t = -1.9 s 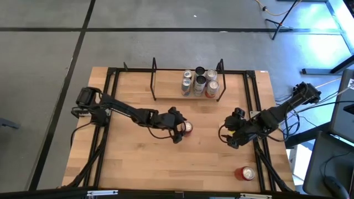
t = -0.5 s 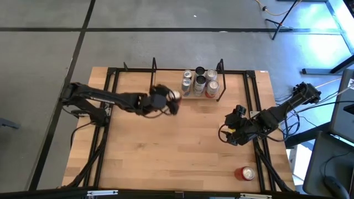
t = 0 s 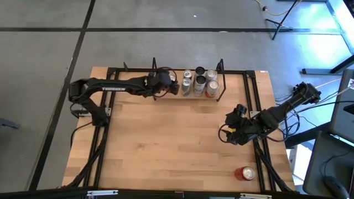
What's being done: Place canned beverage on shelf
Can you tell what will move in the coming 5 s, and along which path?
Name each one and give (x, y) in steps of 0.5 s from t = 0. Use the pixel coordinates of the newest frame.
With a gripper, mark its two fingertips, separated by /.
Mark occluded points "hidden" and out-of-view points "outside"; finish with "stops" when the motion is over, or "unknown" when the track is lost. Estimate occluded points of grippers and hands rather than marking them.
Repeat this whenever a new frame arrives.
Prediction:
robot's left gripper: (168, 77)/(175, 80) (170, 73)/(177, 76) (170, 72)/(177, 75) (171, 73)/(178, 76) (170, 73)/(179, 77) (171, 71)/(180, 76) (171, 74)/(177, 81) (169, 109)/(171, 120) (164, 126)/(163, 139) (163, 129)/(162, 142) (164, 131)/(163, 144)
robot's right gripper: (221, 130)/(226, 116) (222, 127)/(227, 114) (222, 126)/(227, 113) (222, 125)/(228, 112) (223, 125)/(228, 112) (223, 126)/(228, 112) (224, 133)/(228, 120) (240, 166)/(242, 152) (245, 178)/(255, 169) (242, 178)/(253, 169) (241, 180)/(248, 173)

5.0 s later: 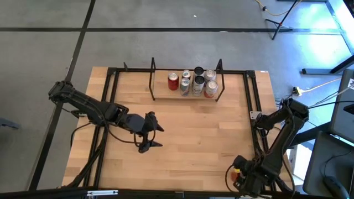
red soda can: (241, 175) (205, 156) (191, 137) (192, 137) (193, 137) (194, 138) (194, 138) (194, 138) (194, 137) (194, 132) (186, 116)
robot's left gripper: (164, 131)/(162, 145) (160, 140)/(158, 154) (157, 152)/(157, 167) (157, 153)/(157, 167) (157, 153)/(158, 167) (167, 143)/(168, 156) (182, 127)/(183, 139) (195, 127)/(196, 139) (194, 130)/(196, 142) (193, 124)/(197, 134) (188, 115)/(193, 123)
robot's right gripper: (241, 181)/(247, 173) (210, 162)/(214, 152) (195, 142)/(197, 132) (197, 141)/(198, 131) (195, 143)/(197, 131) (206, 146)/(208, 134) (226, 150)/(228, 140) stops

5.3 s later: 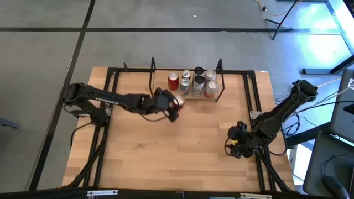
red soda can: (178, 103) (174, 91) stops
robot's left gripper: (177, 99)/(182, 107) (173, 86)/(178, 93) (173, 84)/(178, 91) (172, 82)/(178, 91) (171, 78)/(177, 87) (173, 88)/(177, 98) (174, 103)/(177, 114) (174, 109)/(176, 115) (175, 113)/(175, 114) (171, 114)/(171, 115) (161, 114)/(161, 115)
robot's right gripper: (225, 146)/(228, 136) (225, 145)/(228, 135) (226, 144)/(229, 134) (225, 143)/(229, 133) (224, 143)/(228, 133) (221, 139)/(225, 129) (212, 125)/(212, 121) (207, 122)/(207, 122) (215, 119)/(215, 118) (223, 111)/(223, 110) (224, 117)/(224, 117)

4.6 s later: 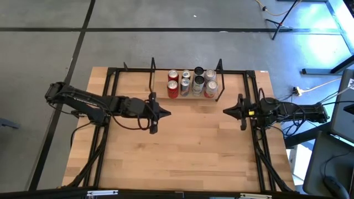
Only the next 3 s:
robot's left gripper: (171, 113)/(171, 114) (157, 113)/(157, 114) (142, 110)/(142, 111) (139, 114)/(139, 114) stops

